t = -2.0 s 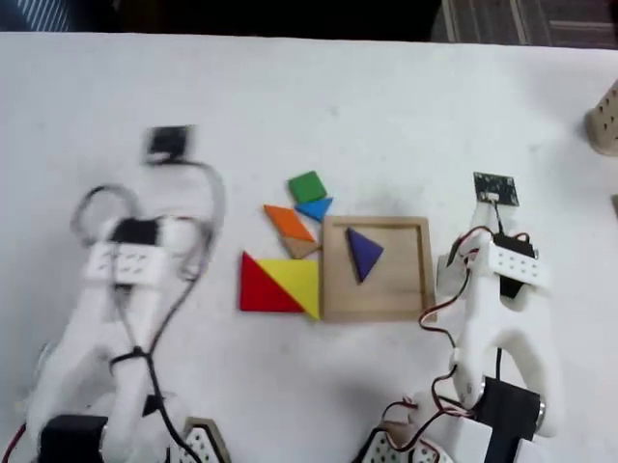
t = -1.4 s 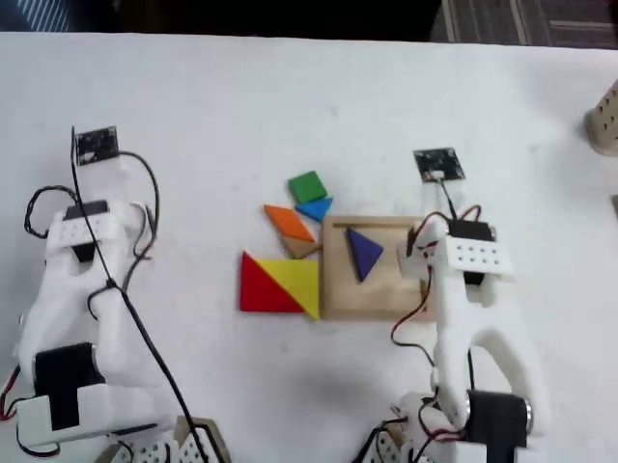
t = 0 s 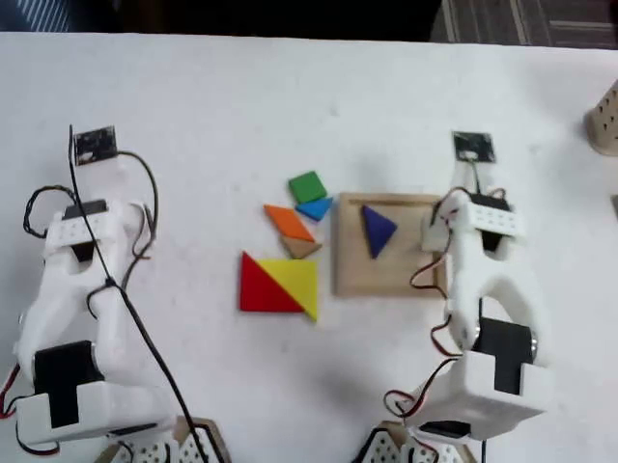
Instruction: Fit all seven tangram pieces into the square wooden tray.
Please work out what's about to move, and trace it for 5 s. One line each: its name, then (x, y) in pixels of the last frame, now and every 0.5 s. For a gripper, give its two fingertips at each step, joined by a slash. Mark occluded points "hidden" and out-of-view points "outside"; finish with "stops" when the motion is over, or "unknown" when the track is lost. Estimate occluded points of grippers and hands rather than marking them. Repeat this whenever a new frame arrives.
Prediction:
square wooden tray: (391, 245) (392, 232) (392, 218) (390, 205) (353, 206) (328, 243) (335, 269) (338, 279) stops
purple triangle: (378, 230) (378, 217) (378, 204) (375, 192) (338, 194) (309, 232) (319, 255) (323, 264) stops
orange parallelogram: (289, 223) (287, 223) (285, 224) (284, 224) (278, 226) (258, 231) stops
small brown triangle: (300, 247) (292, 247) (284, 247) (278, 247) (276, 248) (254, 256) stops
green square: (307, 187) (307, 187) (307, 187) (307, 187) (284, 178) (253, 173) (253, 173) (253, 173) (253, 173) (256, 174) (261, 186)
small blue triangle: (315, 208) (315, 208) (315, 208) (315, 208) (284, 202) (250, 197) (250, 197) (250, 197) (250, 197) (252, 197) (261, 204)
large red triangle: (263, 289) (260, 292) (257, 294) (255, 296) (255, 296) (239, 313) stops
large yellow triangle: (295, 281) (289, 280) (284, 280) (280, 280) (280, 280) (258, 288) stops
left gripper: (114, 224)/(124, 222) (114, 224)/(124, 222) (114, 224)/(124, 222) (114, 224)/(124, 222) (114, 224)/(124, 222) (114, 224)/(124, 222) (113, 217)/(122, 215) (122, 176)/(133, 175) (193, 162)/(204, 164) (232, 168)/(242, 170) (239, 188)/(250, 190)
right gripper: (437, 234)/(450, 235) (437, 220)/(450, 220) (437, 205)/(450, 205) (434, 186)/(446, 186) (397, 187)/(409, 186) (375, 221)/(387, 218) (384, 251)/(396, 248) (397, 263)/(409, 262) (404, 263)/(417, 262) stops

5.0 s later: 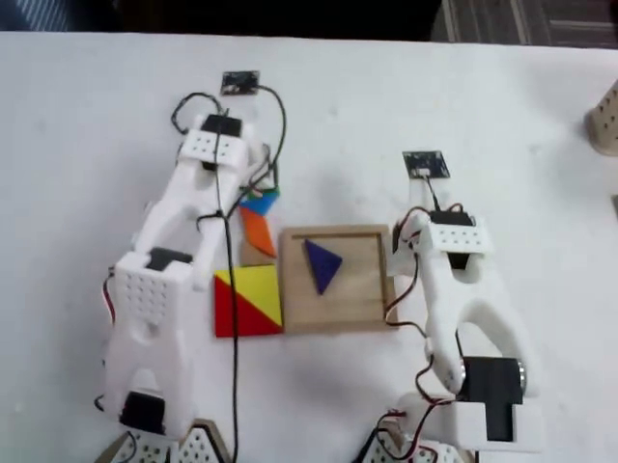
orange parallelogram: (258, 231) (253, 245) (253, 245) (253, 245) (253, 245) (253, 245) (252, 247) (251, 251) (250, 254) (250, 254) hidden
small brown triangle: (254, 256) (238, 258) (238, 258) (238, 258) (238, 258) (238, 258) (235, 258) (230, 259) (226, 260) (226, 260) hidden
green square: (261, 186) (261, 183) (261, 183) (262, 184) (257, 185) (253, 186) (253, 195) (254, 212) (254, 225) (254, 225) hidden
small blue triangle: (261, 204) (274, 216) (274, 216) (274, 216) (274, 221) (273, 225) (273, 227) (273, 231) stops
left gripper: (239, 188)/(250, 190) (196, 212)/(207, 213) (190, 184)/(202, 185) (230, 178)/(240, 180) (231, 189)/(242, 192) (212, 187)/(222, 188) (210, 186)/(220, 188) (218, 200)/(228, 202) (219, 215)/(230, 217) (208, 238)/(219, 242) (249, 267)/(259, 273)
right gripper: (408, 262)/(420, 261) (405, 262)/(417, 261) (405, 262)/(417, 261) (405, 262)/(417, 261) (405, 262)/(417, 261) (405, 262)/(417, 261) (404, 262)/(417, 261) (403, 262)/(416, 261) (403, 262)/(415, 261) (414, 263)/(426, 262) (463, 266)/(476, 269)

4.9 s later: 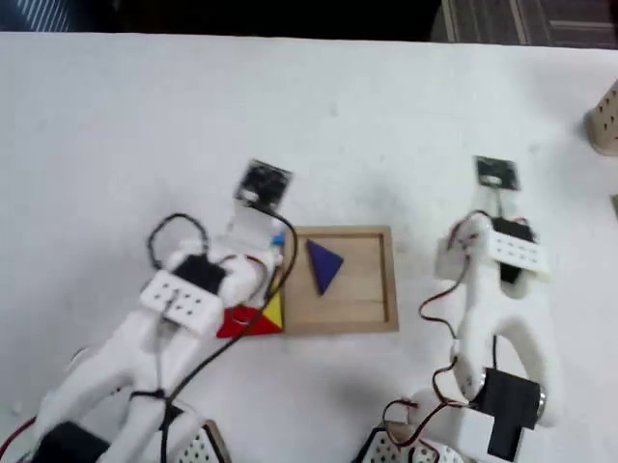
purple triangle: (323, 264) (325, 263) (326, 262) hidden (326, 259) (339, 257) hidden hidden (373, 253) hidden hidden
left gripper: (245, 267)/(256, 273) (272, 267)/(282, 273) (255, 264)/(265, 269) (145, 260)/(156, 260) (116, 257)/(127, 255) (117, 256)/(128, 254) (117, 256)/(128, 254) (117, 256)/(128, 254) (117, 256)/(128, 254) (117, 256)/(128, 254) (122, 253)/(134, 251)
right gripper: (462, 264)/(474, 267) (473, 280)/(485, 283) (464, 278)/(476, 280) (360, 270)/(372, 266) (321, 270)/(333, 265) (340, 262)/(353, 257) (341, 257)/(354, 254) (347, 241)/(359, 237) (363, 230)/(375, 227) (372, 241)/(384, 238) (373, 249)/(386, 246)

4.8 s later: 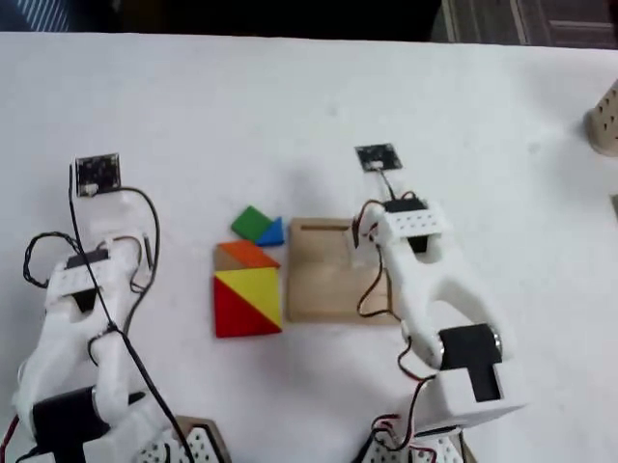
orange parallelogram: (249, 255) (249, 255) (249, 255) (248, 255) (247, 255) (245, 254) (244, 261) (240, 267) (227, 258) (264, 244) (344, 269)
small brown triangle: (226, 260) (226, 260) (226, 260) (226, 261) (225, 261) (223, 262) (217, 274) (216, 277) stops
large red triangle: (239, 313) (239, 313) (239, 313) (239, 313) (239, 313) (239, 313) (236, 320) (232, 328) stops
large yellow triangle: (257, 290) (257, 290) (257, 290) (257, 290) (257, 290) (257, 290) (259, 300) (267, 320) stops
left gripper: (117, 256)/(128, 254) (128, 250)/(140, 249) (139, 245)/(153, 244) (165, 241)/(190, 240) (211, 247)/(254, 249) (214, 246)/(258, 248) (221, 257)/(258, 258) (227, 261)/(254, 261) (213, 252)/(240, 252) (251, 234)/(277, 239) (331, 253)/(356, 264)
right gripper: (372, 251)/(384, 248) (375, 248)/(388, 245) (377, 244)/(391, 241) (378, 243)/(392, 240) (378, 243)/(391, 240) (378, 243)/(391, 240) (378, 243)/(391, 240) (378, 243)/(391, 240) (380, 243)/(394, 240) (439, 254)/(453, 255) (455, 263)/(468, 265)

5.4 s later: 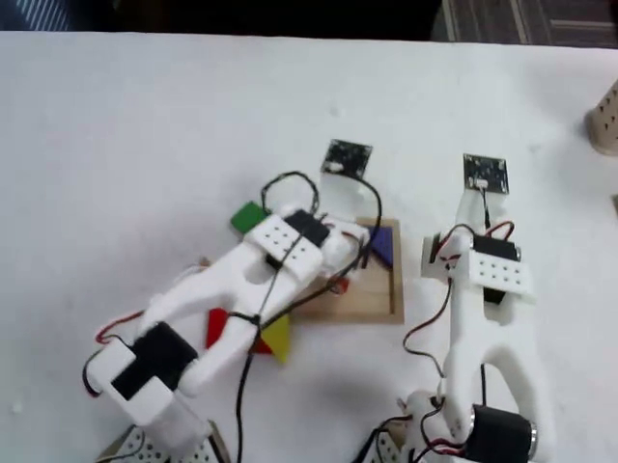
orange parallelogram: (338, 268) (338, 268) (338, 268) (338, 268) (349, 272) (360, 276) (370, 279) (379, 280) (387, 282) stops
left gripper: (323, 255)/(352, 265) (278, 230)/(325, 242) (284, 249)/(299, 256) (309, 255)/(322, 260) (325, 262)/(336, 268) (340, 269)/(351, 275) (352, 274)/(363, 281) (359, 276)/(369, 283) (366, 278)/(376, 285) (291, 239)/(302, 245) (199, 246)/(214, 250)

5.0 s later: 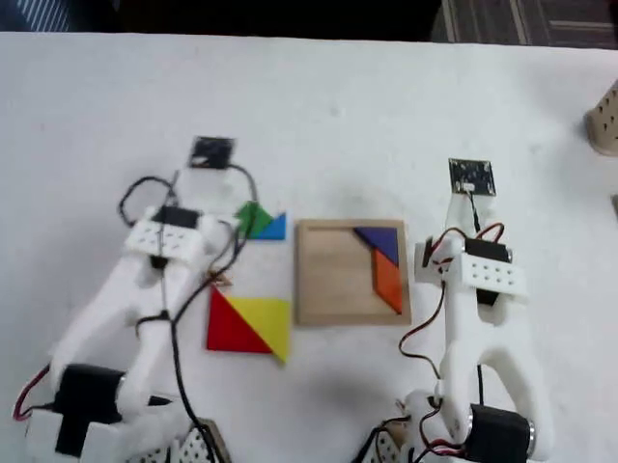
purple triangle: (382, 242) (382, 242) (382, 242) (382, 242) (382, 242) (382, 242) (382, 242) (382, 242) (384, 242) (390, 243) (395, 244)
orange parallelogram: (387, 282) (387, 282) (387, 282) (387, 282) (387, 282) (387, 282) (387, 282) (387, 282) (388, 282) (394, 283) (399, 284)
small brown triangle: (212, 275) (212, 275) hidden (213, 274) (215, 272) (210, 263) hidden (318, 288) (329, 284) (342, 279) (356, 274)
left gripper: (199, 246)/(214, 250) (177, 269)/(225, 266) (187, 283)/(231, 279) (193, 273)/(232, 271) (203, 269)/(227, 266) (196, 260)/(221, 258) (248, 254)/(272, 259) (310, 275)/(336, 285) (321, 272)/(355, 283) (331, 268)/(356, 277) (341, 264)/(356, 272)

